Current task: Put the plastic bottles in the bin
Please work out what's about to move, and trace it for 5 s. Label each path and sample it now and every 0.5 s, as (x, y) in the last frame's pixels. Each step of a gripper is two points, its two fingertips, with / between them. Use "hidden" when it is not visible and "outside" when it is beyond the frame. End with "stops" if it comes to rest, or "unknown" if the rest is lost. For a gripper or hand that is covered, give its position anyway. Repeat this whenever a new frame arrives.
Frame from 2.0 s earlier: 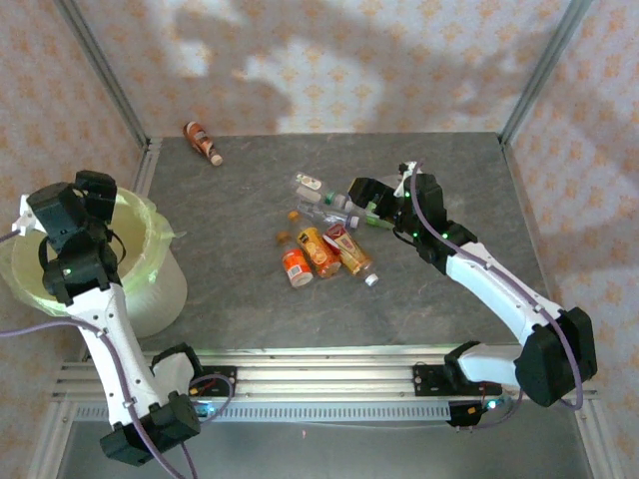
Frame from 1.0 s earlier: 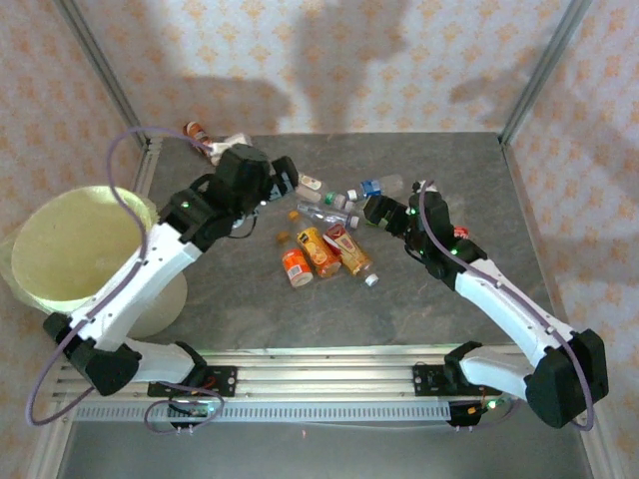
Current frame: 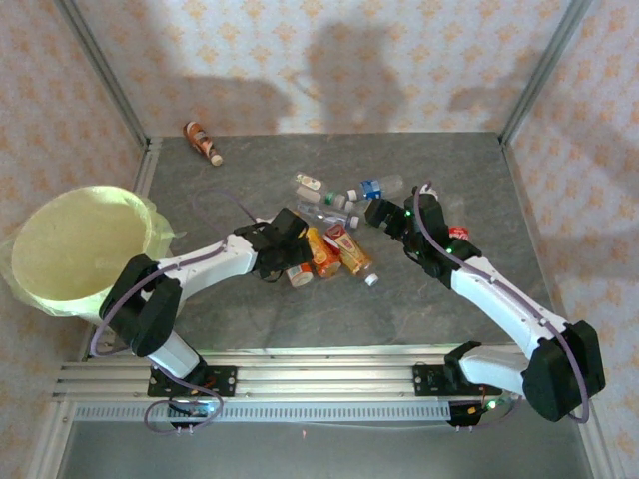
clear bottle with orange label: (294, 261) (290, 261) (285, 256) (256, 238) (191, 211) (126, 183) (91, 212) (63, 254) hidden hidden (110, 274)
robot's left gripper: (274, 265)/(303, 254) (278, 270)/(304, 263) (279, 269)/(298, 265) (272, 245)/(292, 240) (237, 183)/(259, 174) (128, 181)/(150, 162) (67, 229)/(82, 204) (60, 274)/(67, 246) (52, 288)/(58, 245) (74, 268)/(87, 221) (164, 187)/(191, 155)
robot's right gripper: (374, 207)/(404, 221) (374, 207)/(404, 222) (367, 214)/(397, 226) (364, 212)/(395, 224) (362, 211)/(393, 222) (361, 210)/(391, 220) (353, 206)/(383, 215) (344, 203)/(373, 212) (337, 202)/(366, 210) (340, 202)/(369, 210) (353, 207)/(384, 216)

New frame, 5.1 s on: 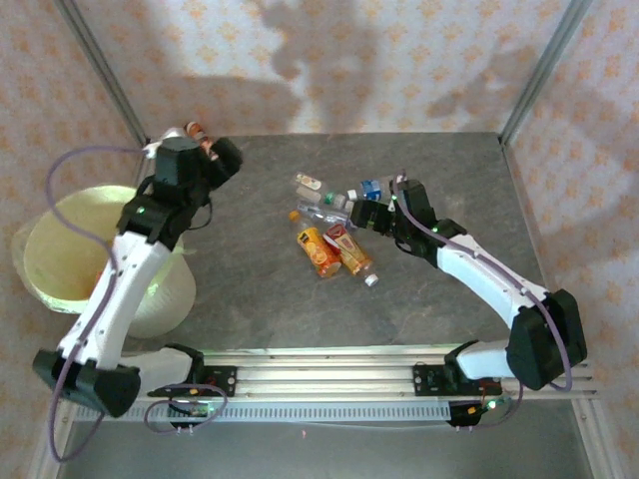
bottle with red and gold label: (349, 253) (349, 253) (347, 247) (349, 235) (349, 223) (344, 215) (326, 211) (275, 202) (223, 193) (168, 190) (101, 212)
robot's left gripper: (197, 175)/(227, 149) (263, 174)/(294, 159) (261, 210)/(291, 196) (275, 206)/(304, 193) (311, 214)/(336, 204) (329, 208)/(349, 203) (337, 205)/(350, 204) (300, 196)/(318, 189) (216, 189)/(240, 177) (137, 189)/(164, 170) (55, 223)/(80, 194)
robot's right gripper: (357, 211)/(389, 219) (349, 259)/(377, 254) (345, 263)/(369, 257) (349, 263)/(369, 257) (344, 244)/(363, 240) (332, 235)/(347, 233) (325, 235)/(340, 232) (332, 226)/(358, 222) (337, 221)/(366, 222) stops

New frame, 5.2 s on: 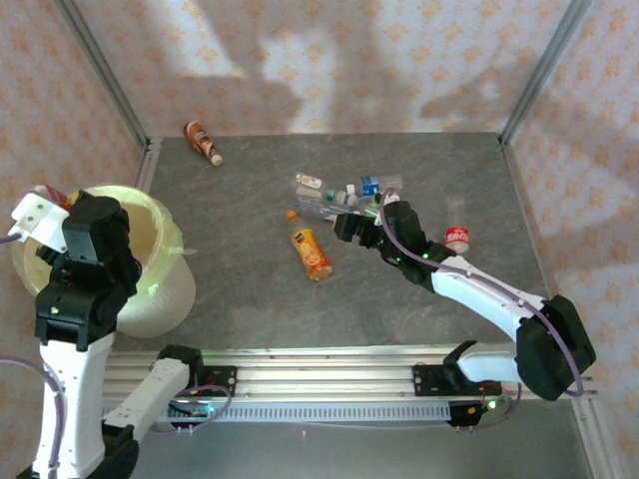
bottle with red and gold label: (78, 220) (113, 229) (120, 236) (126, 243) (130, 247) stops
robot's left gripper: (52, 230)/(75, 200) (83, 235)/(99, 209) (102, 238)/(117, 208) (97, 232)/(118, 194) (158, 194)/(183, 167) (274, 197)/(311, 188) (291, 229)/(327, 219) (283, 243)/(317, 233) (289, 242)/(321, 232) (293, 246)/(316, 238) (298, 247)/(316, 243)
robot's right gripper: (340, 219)/(370, 223) (340, 222)/(371, 225) (340, 223)/(370, 225) (338, 226)/(369, 228) (338, 227)/(368, 229) (343, 224)/(374, 227) (362, 224)/(395, 231) (372, 228)/(405, 237) (378, 231)/(412, 241) stops

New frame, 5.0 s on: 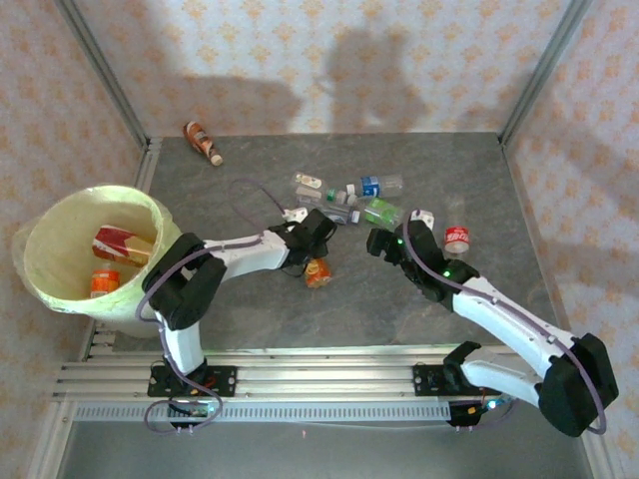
orange juice bottle with yellow label: (312, 253) (290, 218) (217, 187) (117, 188) (79, 208) (90, 225) (131, 231) (140, 240) (148, 248) (153, 253) hidden
robot's left gripper: (299, 247)/(317, 243) (284, 209)/(302, 205) (207, 167)/(229, 162) (85, 181)/(106, 168) (33, 231)/(49, 214) (82, 230)/(101, 213) (114, 231)/(147, 211) (101, 220)/(139, 195) (137, 199)/(169, 174) (209, 176)/(242, 162) (210, 177)/(243, 162)
robot's right gripper: (377, 234)/(411, 243) (370, 226)/(404, 235) (368, 222)/(401, 231) (367, 222)/(400, 231) (365, 224)/(398, 233) (356, 221)/(389, 229) (356, 222)/(388, 231) (356, 222)/(388, 232) (374, 212)/(407, 218) (374, 219)/(405, 211) (382, 220)/(405, 203)

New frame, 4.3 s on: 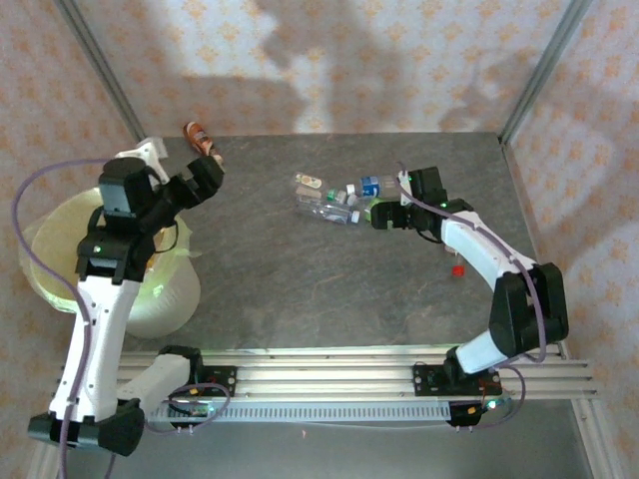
bottle with lime green label: (378, 211) (379, 209) (379, 207) (383, 204) (378, 200) (368, 196) (352, 198) (339, 202) (323, 197) (252, 170) hidden
water bottle with blue label: (375, 186) (375, 184) (375, 183) (377, 174) (382, 167) (385, 160) stops
clear bluish bottle with white cap: (327, 211) (325, 215) (322, 220) (319, 227) stops
robot's left gripper: (181, 181)/(214, 163) (217, 173)/(250, 159) (204, 179)/(239, 164) (218, 180)/(250, 164) (283, 183)/(315, 174) (324, 203)/(355, 195) (331, 196)/(361, 188) (338, 203)/(362, 201) (319, 196)/(338, 193) (235, 161)/(260, 156) (117, 142)/(149, 132)
robot's right gripper: (377, 216)/(410, 214) (375, 223)/(400, 207) (383, 224)/(404, 206) (389, 225)/(403, 215) (378, 219)/(394, 212) (361, 221)/(376, 217) (344, 223)/(357, 219) (339, 229)/(351, 225) (332, 227)/(355, 217) (363, 203)/(397, 202) (369, 200)/(404, 203)

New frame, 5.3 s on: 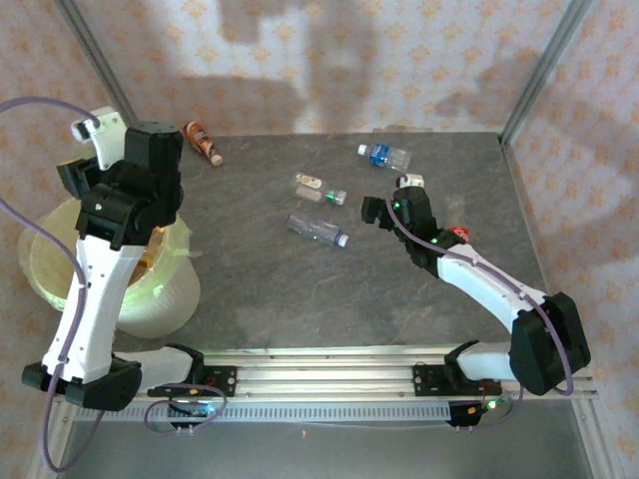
robot's left gripper: (65, 165)/(95, 153) (25, 237)/(51, 222) (10, 266)/(41, 241) (13, 257)/(53, 221) (101, 210)/(137, 178) (237, 176)/(277, 162) (295, 195)/(332, 182) (292, 228)/(320, 209) (289, 232)/(313, 213) (290, 236)/(309, 223) (294, 231)/(311, 224)
robot's right gripper: (371, 200)/(406, 204) (368, 199)/(403, 203) (365, 200)/(399, 204) (364, 200)/(398, 203) (365, 197)/(399, 200) (376, 195)/(410, 202) (392, 202)/(427, 210) (402, 212)/(439, 222) (410, 212)/(446, 224) (411, 213)/(448, 225) (396, 213)/(432, 220)

